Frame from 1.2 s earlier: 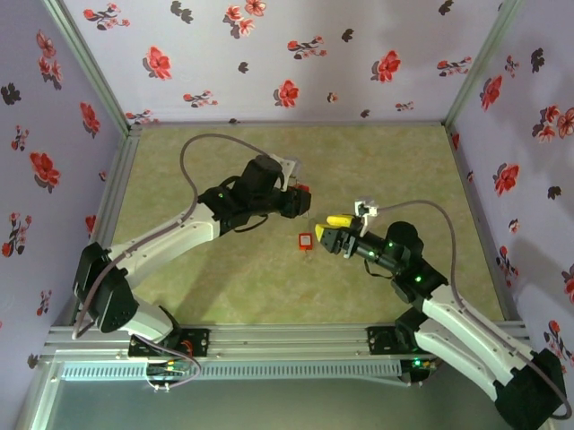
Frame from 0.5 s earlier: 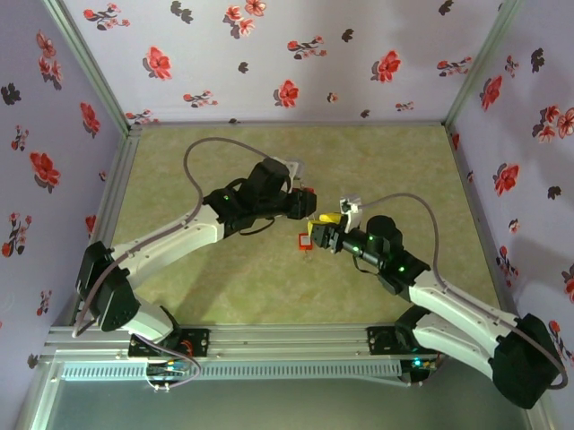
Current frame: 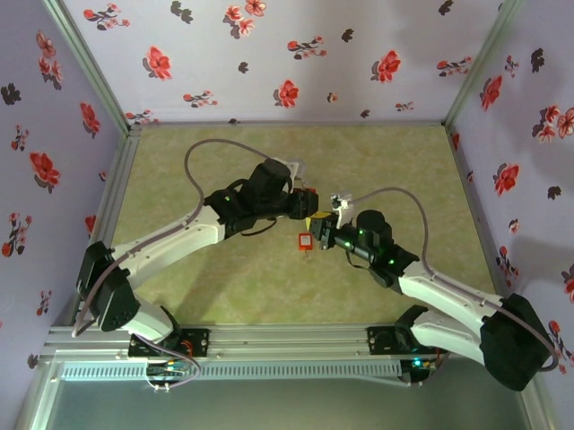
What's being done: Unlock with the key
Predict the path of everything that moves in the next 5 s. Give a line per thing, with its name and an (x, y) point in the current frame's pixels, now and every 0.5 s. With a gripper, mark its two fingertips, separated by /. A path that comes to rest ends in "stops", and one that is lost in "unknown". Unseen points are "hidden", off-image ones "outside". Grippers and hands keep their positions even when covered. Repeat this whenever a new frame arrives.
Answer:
red padlock with key: (309, 200) (308, 202) (291, 194) (270, 207) hidden (277, 268) (277, 268) (277, 268) (277, 268) (277, 268) hidden
robot's left gripper: (306, 201)/(317, 201) (304, 202)/(314, 202) (291, 192)/(302, 193) (257, 211)/(268, 216) (261, 228)/(271, 234) (275, 249)/(283, 258) (261, 250)/(280, 272) (191, 197)/(226, 199) (188, 195)/(224, 198) (182, 195)/(218, 197) (178, 195)/(214, 198)
robot's right gripper: (309, 217)/(310, 216) (308, 226)/(308, 226) (309, 235)/(329, 227) (329, 238)/(353, 231) (335, 242)/(361, 236) (339, 242)/(365, 236) (334, 236)/(362, 229) (291, 272)/(299, 244) (287, 281)/(281, 253) (281, 277)/(279, 263) (264, 257)/(270, 251)

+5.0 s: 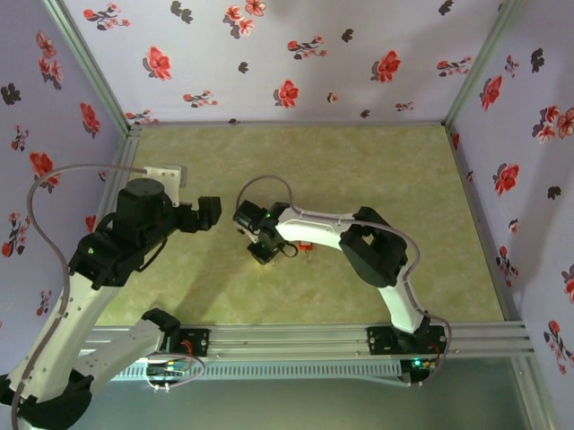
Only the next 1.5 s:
robot's left gripper: (178, 195)/(214, 198) (172, 198)/(209, 199) (155, 210)/(190, 201) (148, 222)/(181, 215)
robot's right gripper: (264, 256)/(270, 250) (263, 246)/(280, 244) (310, 190)/(345, 189) (391, 217)/(423, 223)

